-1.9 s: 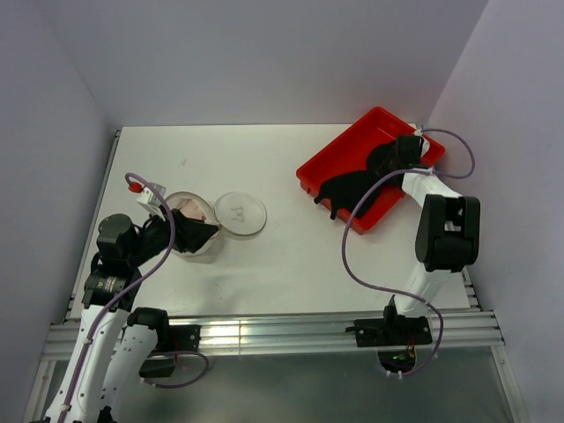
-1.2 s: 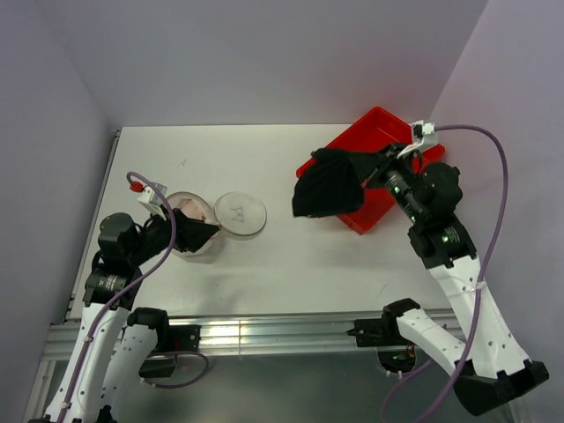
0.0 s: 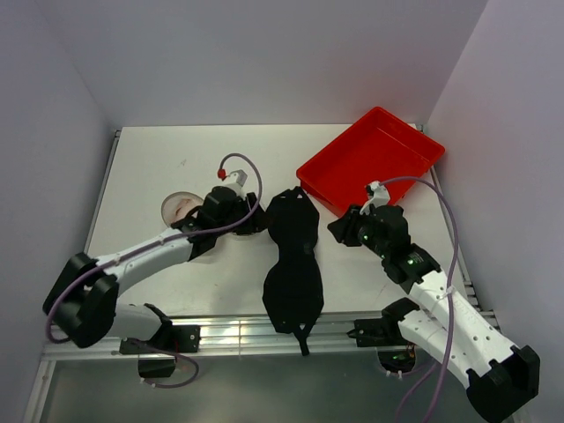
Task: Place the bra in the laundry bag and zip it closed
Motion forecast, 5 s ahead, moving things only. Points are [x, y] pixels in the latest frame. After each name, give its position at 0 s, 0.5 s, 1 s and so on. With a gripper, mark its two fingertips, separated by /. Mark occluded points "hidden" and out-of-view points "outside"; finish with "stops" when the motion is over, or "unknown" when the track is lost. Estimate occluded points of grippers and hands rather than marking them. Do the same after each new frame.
black bra: [293, 266] [293, 266] [293, 266] [293, 266] [293, 266] [293, 266] [292, 265] [292, 261] [296, 247] [303, 211] [295, 217]
robot's left gripper: [259, 221]/[271, 220] [271, 208]/[283, 208] [277, 214]/[289, 215] [277, 215]/[291, 216] [279, 214]/[286, 215] [279, 218]/[279, 218] [281, 207]/[281, 207] [285, 207]/[285, 207] [273, 203]/[290, 211] [263, 225]/[283, 236] [260, 218]/[281, 232]
robot's right gripper: [328, 225]/[334, 226] [329, 227]/[334, 227] [329, 227]/[334, 227] [328, 225]/[339, 225] [328, 225]/[339, 225] [323, 223]/[342, 223] [308, 217]/[331, 217] [295, 210]/[312, 205] [299, 194]/[299, 194] [303, 178]/[303, 178] [302, 181]/[302, 181]

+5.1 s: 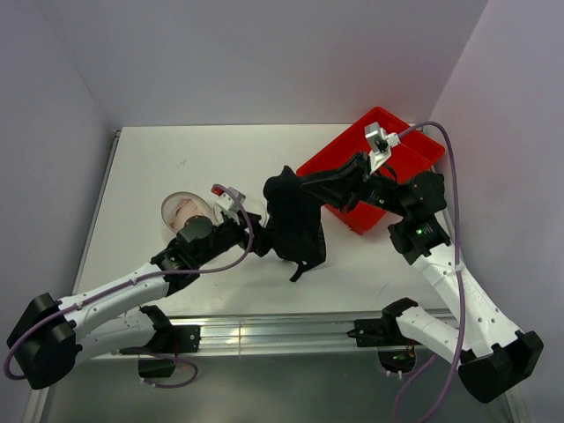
black bra: [294, 219] [290, 221] [286, 223] [281, 224] [276, 225] [272, 229] [267, 233] [258, 241] [255, 248] [259, 241] [262, 232]
robot's left gripper: [261, 217]/[282, 232] [283, 232]/[287, 239] [283, 218]/[283, 218] [269, 185]/[269, 185] [259, 179]/[259, 179] [264, 201]/[264, 201] [268, 207]/[268, 207] [267, 215]/[267, 215] [269, 224]/[269, 224] [254, 212]/[265, 236] [243, 210]/[259, 232]
robot's right gripper: [302, 183]/[302, 183] [298, 187]/[298, 187] [304, 201]/[304, 201] [308, 250]/[306, 236] [305, 226]/[319, 208] [289, 210]/[301, 188] [282, 225]/[290, 204] [281, 235]/[284, 213] [274, 253]/[273, 236] [281, 242]/[281, 242] [280, 240]/[280, 240]

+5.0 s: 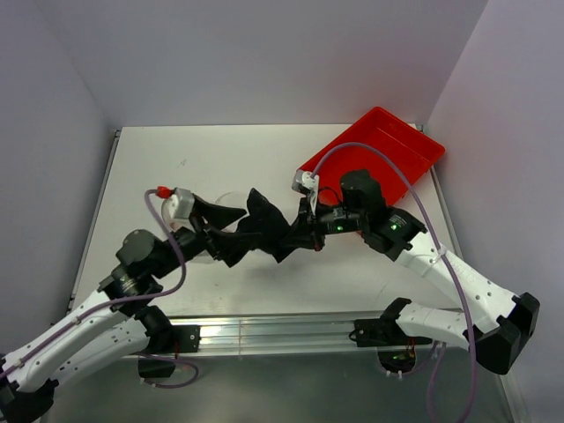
black bra: [263, 231] [257, 240] [256, 246] [256, 250] [256, 249] [254, 240] [245, 212] [223, 189] [215, 196] [220, 211] [228, 224]
white mesh laundry bag: [211, 221] [211, 221] [211, 221] [211, 221] [211, 221] [211, 221] [211, 221] [212, 221] [214, 222] [222, 225] [228, 229]
robot's left gripper: [245, 210]/[261, 232] [259, 218]/[271, 235] [261, 231]/[261, 231] [264, 236]/[264, 236] [262, 234]/[262, 234] [213, 198]/[235, 197] [150, 225]/[165, 210] [166, 220]/[166, 220] [178, 221]/[178, 221] [187, 213]/[187, 213] [208, 215]/[208, 215]
robot's right gripper: [279, 241]/[279, 241] [279, 253]/[279, 253] [279, 258]/[285, 231] [261, 245]/[268, 214] [258, 251]/[261, 230] [262, 236]/[262, 236] [259, 201]/[259, 201] [232, 177]/[232, 177] [223, 183]/[223, 183] [223, 205]/[223, 205] [221, 215]/[221, 215]

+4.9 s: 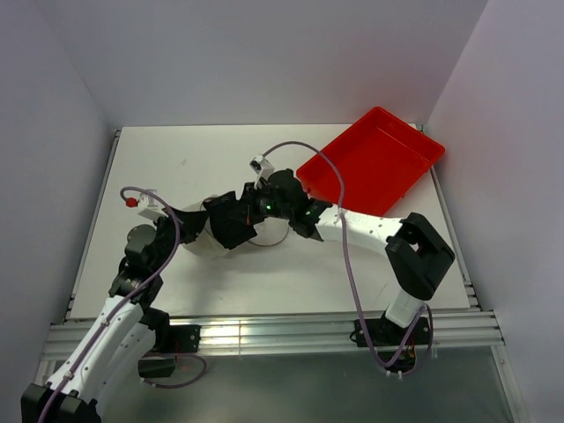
black bra: [229, 219] [229, 233] [252, 221] [244, 235] [237, 229] [234, 242] [237, 248] [241, 243] [244, 236] [246, 229] [247, 223]
white mesh laundry bag: [231, 227] [224, 234] [253, 229] [235, 241] [229, 238] [229, 258] [231, 259] [238, 250] [245, 238] [261, 223] [262, 222]
robot's left gripper: [207, 211]/[207, 211] [214, 228]/[214, 228] [238, 224]/[238, 224] [230, 232]/[231, 232] [227, 230]/[228, 230] [218, 230]/[222, 230] [219, 233]/[220, 233] [219, 233]/[220, 233] [222, 233]/[222, 233] [227, 233]/[227, 233] [222, 218]/[222, 218]
robot's right gripper: [228, 215]/[228, 215] [217, 229]/[217, 229] [248, 217]/[248, 217] [242, 231]/[242, 231] [228, 225]/[229, 224] [214, 237]/[236, 235] [263, 215]/[274, 214] [280, 234]/[287, 232] [298, 204]/[298, 204] [299, 189]/[299, 189] [300, 191]/[300, 191]

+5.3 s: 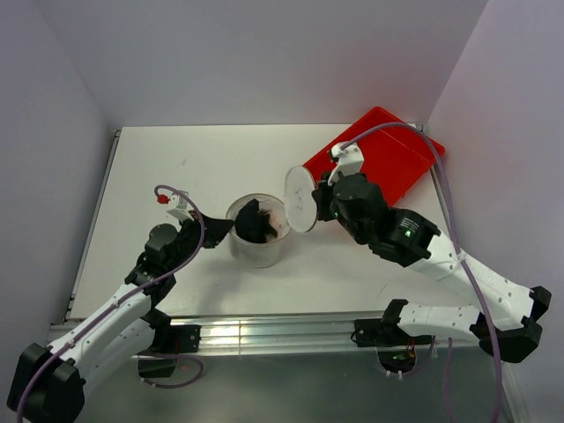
white mesh laundry bag: [270, 220] [261, 223] [256, 223] [258, 219] [262, 216] [265, 216] stops
robot's left gripper: [232, 221]/[232, 221] [237, 222]/[237, 222] [236, 222]/[236, 222] [237, 215]/[237, 215] [233, 189]/[234, 189] [218, 192]/[229, 189] [274, 245]/[278, 245] [273, 238]/[279, 237] [272, 236]/[279, 235] [274, 234]/[280, 234] [276, 232]/[282, 232]
robot's right gripper: [314, 192]/[314, 192] [228, 206]/[249, 196] [287, 197]/[307, 198] [278, 203]/[284, 204] [283, 217]/[285, 217] stops

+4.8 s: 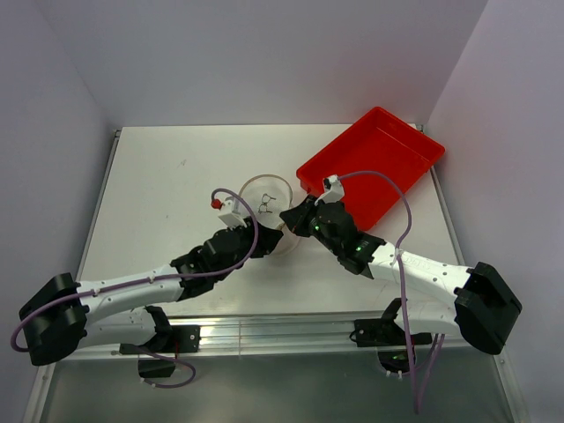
white mesh laundry bag: [268, 214] [267, 215] [260, 216] [254, 214] [250, 211] [250, 211] [250, 211] [251, 210] [252, 210] [252, 213] [255, 215]
robot's left gripper: [275, 232]/[281, 232] [279, 233]/[279, 233] [266, 233]/[266, 233] [254, 232]/[255, 232] [253, 232]/[263, 232] [264, 233]/[274, 233] [264, 226]/[272, 226] [267, 225]/[267, 225] [253, 230]/[253, 230] [262, 228]/[262, 228] [270, 230]/[270, 230]
robot's right gripper: [282, 214]/[283, 214] [282, 214]/[283, 214] [272, 213]/[273, 213] [254, 211]/[255, 210] [265, 204]/[266, 204] [265, 206]/[266, 205] [265, 206]/[266, 206] [266, 205]/[267, 205] [266, 195]/[268, 195] [274, 212]/[292, 213] [272, 215]/[276, 215]

